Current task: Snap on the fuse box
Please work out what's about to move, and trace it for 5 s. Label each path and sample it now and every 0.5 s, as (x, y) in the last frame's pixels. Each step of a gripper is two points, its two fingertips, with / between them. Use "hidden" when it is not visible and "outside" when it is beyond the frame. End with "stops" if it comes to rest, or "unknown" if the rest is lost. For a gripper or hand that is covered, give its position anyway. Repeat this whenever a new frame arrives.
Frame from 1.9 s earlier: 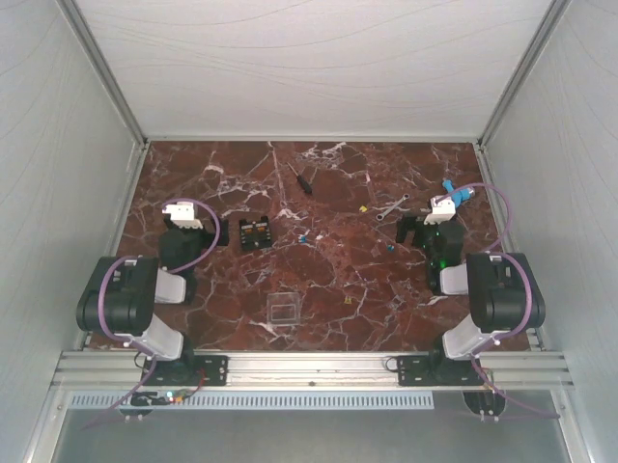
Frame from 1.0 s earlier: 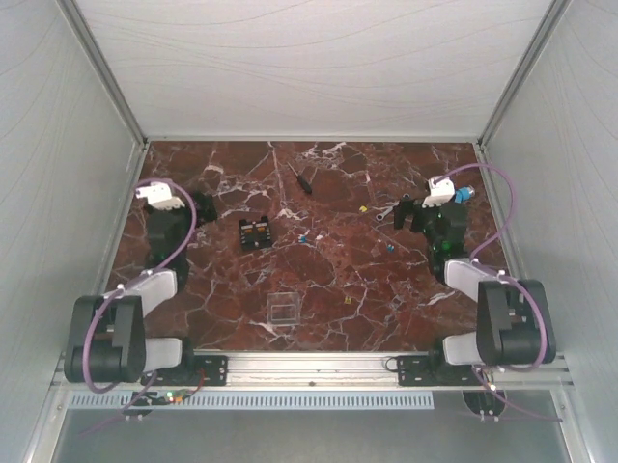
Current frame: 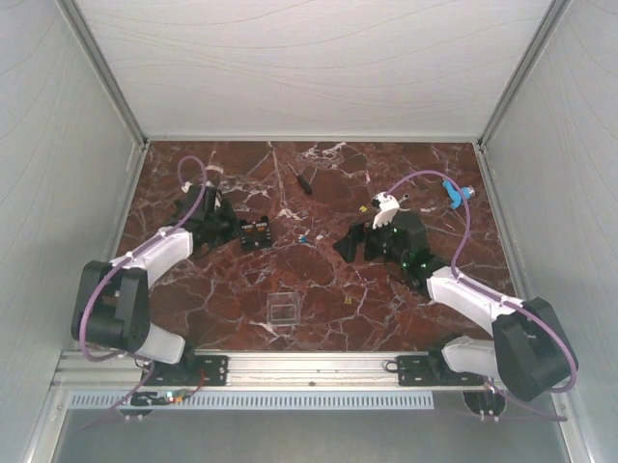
black fuse box: (255, 233) (257, 234) (279, 260) (288, 274) (286, 271) (282, 261) stops
robot's left gripper: (229, 240)/(243, 233) (240, 241)/(242, 240) (263, 262)/(264, 262) (268, 277)/(272, 279) (251, 257)/(268, 263) (246, 234)/(276, 240) (216, 238)/(247, 234) (214, 239)/(243, 232) stops
robot's right gripper: (334, 245)/(359, 236) (334, 249)/(359, 240) (332, 250)/(356, 240) (326, 258)/(349, 247) (313, 259)/(333, 250) (319, 246)/(342, 237) (306, 237)/(323, 228) (295, 238)/(303, 232) (298, 247)/(305, 241) stops

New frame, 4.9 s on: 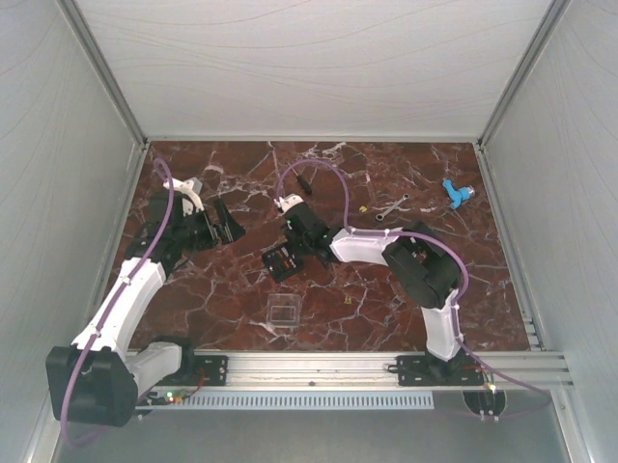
robot's left gripper: (216, 238)/(243, 230) (215, 239)/(242, 230) (216, 240)/(243, 231) (219, 240)/(245, 231) (220, 240)/(245, 231) (220, 240)/(246, 231) (226, 239)/(249, 231) (257, 249)/(272, 240) (294, 257)/(303, 251) (306, 254)/(310, 251) (310, 255)/(312, 254)
robot's right gripper: (297, 246)/(305, 241) (296, 243)/(304, 239) (301, 243)/(306, 241) (328, 257)/(333, 254) (330, 263)/(338, 259) (330, 263)/(337, 259) (330, 262)/(336, 259) (332, 266)/(336, 263) (317, 260)/(321, 256) (312, 260)/(315, 255) (311, 260)/(314, 256)

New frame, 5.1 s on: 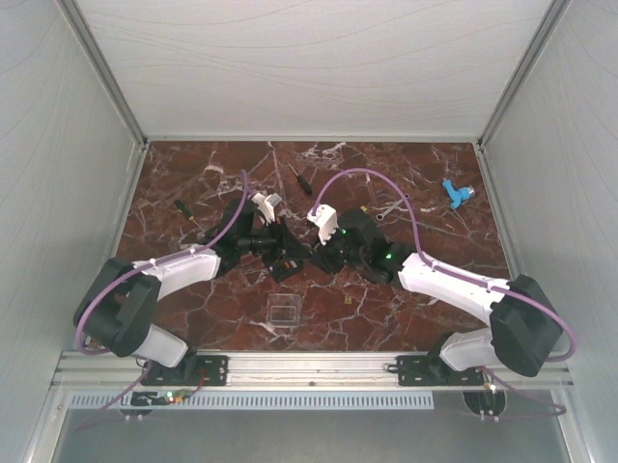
black fuse box: (282, 261) (282, 261) (282, 261) (282, 261) (282, 261) (282, 261) (282, 261) (285, 262) (300, 263) (316, 269) (319, 271)
small blue fuse: hidden hidden (303, 234) (305, 229) (306, 228) (313, 230) (320, 237) hidden hidden hidden hidden
robot's left gripper: (311, 255)/(311, 255) (310, 245)/(310, 245) (301, 231)/(301, 231) (304, 229)/(304, 228) (305, 227)/(305, 227) (296, 237)/(299, 232) (259, 257)/(278, 249) (261, 257)/(267, 255) (279, 258)/(282, 257) (299, 265)/(304, 264) (284, 260)/(296, 255)
robot's right gripper: (311, 261)/(314, 256) (315, 247)/(323, 242) (312, 236)/(317, 235) (305, 231)/(307, 230) (307, 227)/(308, 227) (317, 228)/(318, 227) (323, 239)/(324, 239) (324, 248)/(326, 248) (326, 251)/(328, 250) (322, 262)/(324, 261) (315, 260)/(317, 259)

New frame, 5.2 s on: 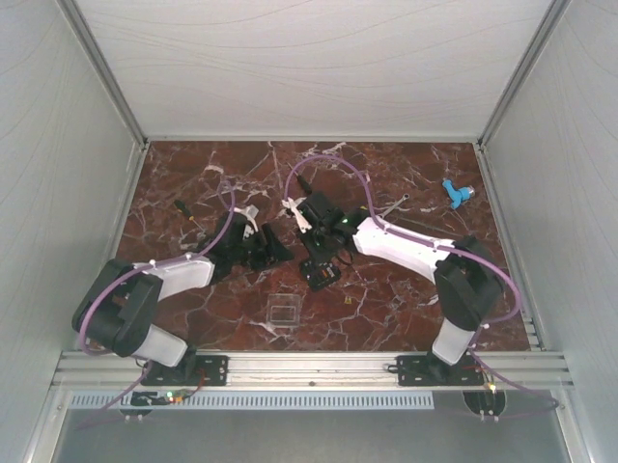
robot's left gripper: (281, 263)/(294, 257) (295, 268)/(303, 262) (298, 271)/(303, 266) stops

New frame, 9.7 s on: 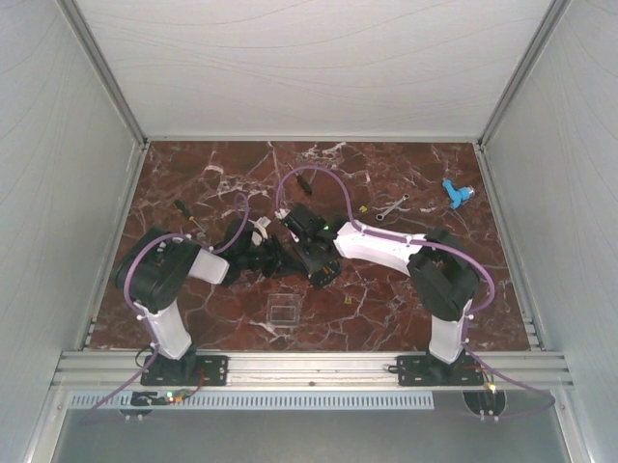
robot's left gripper: (301, 270)/(304, 267) (301, 270)/(304, 268) (301, 270)/(304, 267) (301, 270)/(304, 268) (302, 271)/(304, 268) (302, 271)/(304, 268) (301, 270)/(304, 268) (297, 265)/(304, 259) (287, 261)/(298, 255) (294, 266)/(301, 261) (298, 267)/(303, 263)
robot's right gripper: (312, 268)/(318, 264) (310, 258)/(314, 256) (311, 261)/(314, 259) (313, 262)/(315, 260) (316, 267)/(317, 266) (316, 269)/(317, 268) (314, 267)/(316, 266) (330, 255)/(341, 249) (340, 256)/(351, 252) (314, 262)/(320, 259) (311, 259)/(313, 258)

